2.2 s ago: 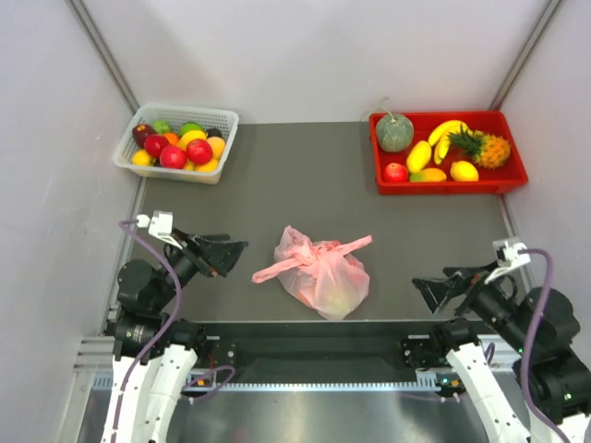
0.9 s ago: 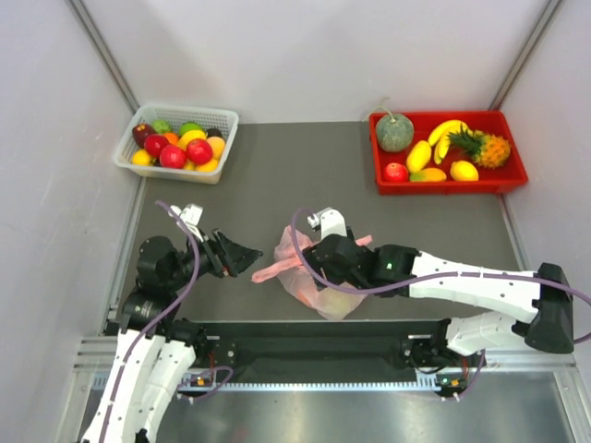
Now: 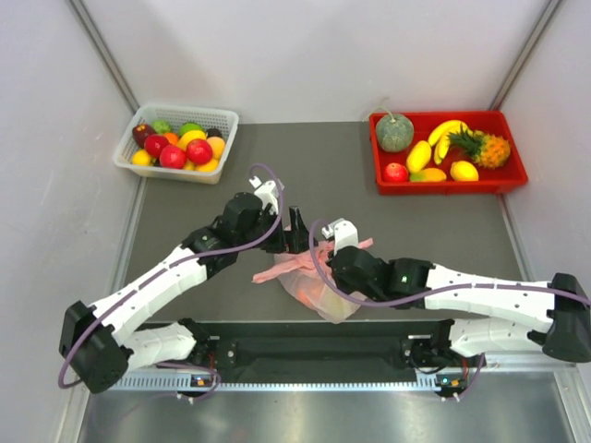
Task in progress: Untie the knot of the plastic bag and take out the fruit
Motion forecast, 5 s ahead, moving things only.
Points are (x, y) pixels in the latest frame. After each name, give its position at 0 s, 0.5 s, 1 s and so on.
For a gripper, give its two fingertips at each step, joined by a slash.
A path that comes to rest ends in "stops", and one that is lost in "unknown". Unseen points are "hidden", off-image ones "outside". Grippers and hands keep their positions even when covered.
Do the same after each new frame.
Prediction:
pink plastic bag: (320, 276) (320, 275) (318, 262) (314, 241) (311, 244) (312, 245) (313, 246) (311, 246) (311, 242) (312, 219) (307, 213)
orange: (307, 296) (310, 297) (317, 287) (322, 270) (319, 268) (319, 268) (319, 268) (319, 268) (320, 266) (321, 260) hidden
yellow-green pear: (338, 304) (339, 301) (344, 287) (349, 269) hidden hidden hidden hidden hidden (345, 250) hidden
robot's left gripper: (291, 241)/(316, 242) (314, 254)/(323, 256) (292, 231)/(292, 231) (271, 216)/(271, 216) (277, 220)/(277, 220) (278, 222)/(278, 222) (277, 222)/(277, 222) (272, 221)/(272, 221) (272, 223)/(272, 223) (271, 191)/(271, 191) (269, 239)/(269, 239)
robot's right gripper: (334, 273)/(334, 273) (336, 270)/(336, 270) (363, 261)/(363, 261) (365, 258)/(391, 256) (334, 234)/(370, 221) (326, 211)/(362, 196) (311, 236)/(341, 216) (335, 257)/(364, 237) (361, 226)/(363, 225) (359, 187)/(359, 187) (348, 211)/(348, 211)

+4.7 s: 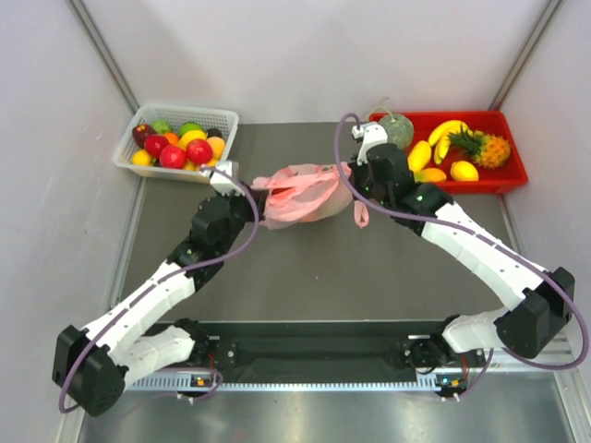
pink plastic bag: (307, 195) (307, 231) (304, 231) (303, 230) (303, 230) (302, 232) (297, 234) (302, 227) (295, 208) (296, 212) (303, 224)
orange: hidden hidden (308, 223) (308, 223) (308, 223) (309, 224) (309, 228) hidden hidden (302, 209) (303, 212)
dark green avocado: hidden hidden (292, 236) (292, 236) (291, 236) (289, 235) (289, 236) hidden hidden (292, 224) (291, 227)
yellow-green pear: hidden hidden hidden hidden hidden hidden hidden hidden (307, 185) (312, 192) (317, 202)
red apple: hidden hidden hidden hidden (318, 214) (317, 213) (314, 212) hidden (294, 171) (296, 187) (298, 201)
robot's left gripper: (265, 190)/(265, 190) (262, 245)/(275, 247) (270, 197)/(297, 208) (279, 203)/(306, 219) (291, 202)/(314, 222) (300, 210)/(300, 210) (307, 197)/(307, 197) (292, 185)/(292, 185) (264, 134)/(264, 134) (284, 181)/(284, 181) (285, 203)/(285, 203)
robot's right gripper: (352, 180)/(352, 180) (356, 219)/(356, 219) (352, 216)/(352, 216) (344, 211)/(344, 211) (342, 212)/(342, 212) (337, 216)/(350, 208) (322, 221)/(351, 209) (348, 210)/(378, 214) (351, 212)/(379, 217) (328, 240)/(352, 237) (333, 261)/(354, 249)

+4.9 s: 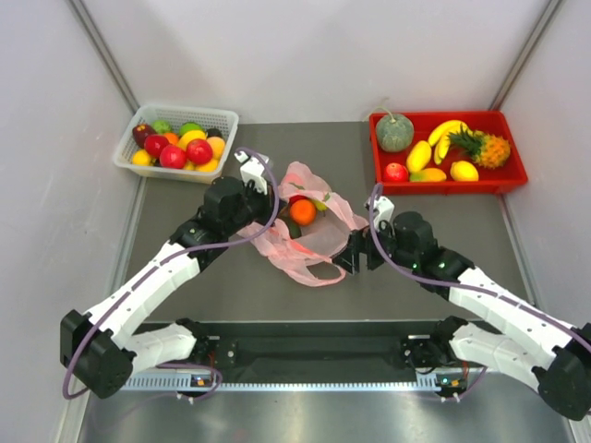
pink plastic bag: (303, 224) (303, 227) (304, 228) (306, 227) (307, 229) (307, 230) (308, 235) (307, 236) (301, 236) stops
yellow-green pear: (317, 202) hidden hidden (321, 206) (323, 207) (323, 208) (324, 208) (326, 212) stops
robot's left gripper: (285, 202)/(285, 202) (290, 208)/(290, 208) (293, 213)/(293, 213) (297, 212)/(297, 212) (307, 213)/(307, 213) (308, 213)/(308, 213) (309, 212)/(309, 212) (314, 219)/(314, 219) (315, 219)/(315, 219) (318, 216)/(318, 216) (319, 205)/(319, 205)
robot's right gripper: (334, 259)/(354, 248) (324, 283)/(348, 267) (318, 275)/(319, 275) (297, 305)/(309, 288) (290, 271)/(306, 253) (308, 275)/(325, 255) (309, 284)/(309, 284) (256, 295)/(257, 295) (264, 303)/(275, 280) (301, 261)/(301, 261) (305, 252)/(305, 252)

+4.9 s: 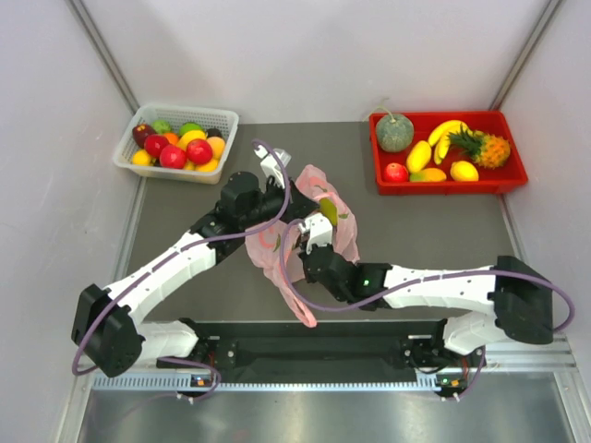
orange: hidden hidden (303, 231) (310, 236) (312, 245) (353, 229) hidden (412, 155) (406, 159) stops
robot's left gripper: (319, 205)/(319, 205) (314, 203)/(314, 203) (309, 217)/(309, 217) (306, 217)/(306, 217) (304, 221)/(304, 221) (299, 208)/(299, 208) (303, 212)/(303, 212) (306, 214)/(306, 214) (307, 215)/(307, 215) (301, 212)/(301, 212) (299, 212)/(299, 212)
robot's right gripper: (303, 254)/(303, 254) (310, 234)/(313, 234) (298, 226)/(324, 227) (297, 223)/(317, 224) (299, 243)/(315, 235) (335, 259)/(346, 241) (412, 164)/(435, 173) (412, 140)/(432, 150) (411, 141)/(440, 153) (370, 245)/(394, 235) (330, 276)/(347, 261)

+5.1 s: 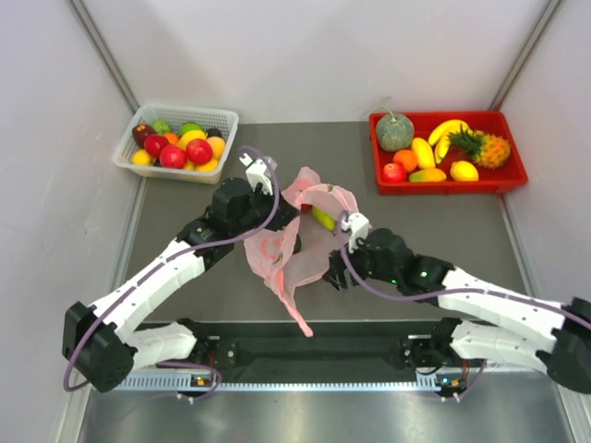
dark green avocado: (293, 243) (290, 244) (283, 242) (300, 239) (323, 254) (365, 224) hidden (420, 169) stops
orange-green mango: (428, 175) (428, 175) (428, 175) (428, 175) (428, 175) (428, 175) (428, 175) (434, 175) hidden (444, 174) (444, 174)
robot's left gripper: (298, 212)/(298, 212) (290, 209)/(290, 209) (287, 218)/(287, 218) (287, 221)/(287, 221) (289, 215)/(289, 215) (291, 215)/(291, 215) (291, 220)/(291, 220) (291, 221)/(291, 221) (291, 214)/(291, 214) (287, 214)/(303, 219) (251, 164)/(282, 167)
robot's right gripper: (324, 275)/(342, 260) (283, 247)/(309, 231) (276, 239)/(299, 230) (295, 246)/(310, 240) (306, 274)/(317, 262) (366, 236)/(380, 227) (412, 162)/(430, 169) (407, 147)/(435, 159) (402, 158)/(433, 168) (369, 236)/(398, 233) (370, 238)/(400, 234)

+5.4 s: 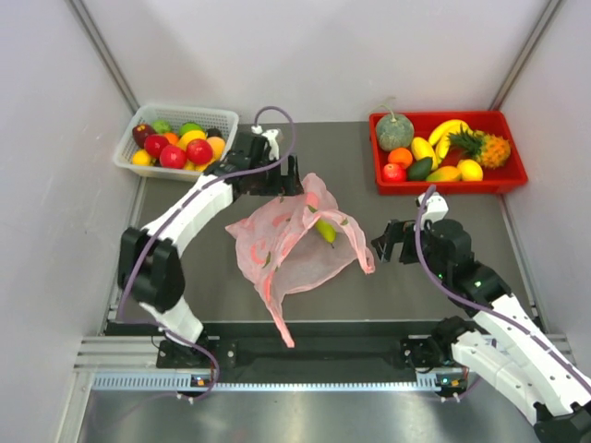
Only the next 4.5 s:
pink plastic bag: (297, 245) (297, 246) (296, 246) (298, 256) (293, 261) (290, 266) (291, 268) (289, 269) (288, 265) (293, 264)
robot's left gripper: (274, 191)/(301, 191) (273, 198)/(297, 203) (284, 205)/(284, 205) (279, 211)/(279, 211) (268, 227)/(268, 227) (261, 234)/(261, 234) (267, 241)/(267, 241) (271, 244)/(271, 244) (275, 246)/(275, 246) (275, 248)/(275, 248)
robot's right gripper: (374, 241)/(404, 237) (373, 243)/(403, 238) (372, 243)/(402, 238) (363, 257)/(387, 243) (352, 283)/(362, 263) (336, 310)/(336, 310) (337, 285)/(337, 285) (305, 271)/(305, 271) (297, 209)/(297, 209) (326, 246)/(327, 245)

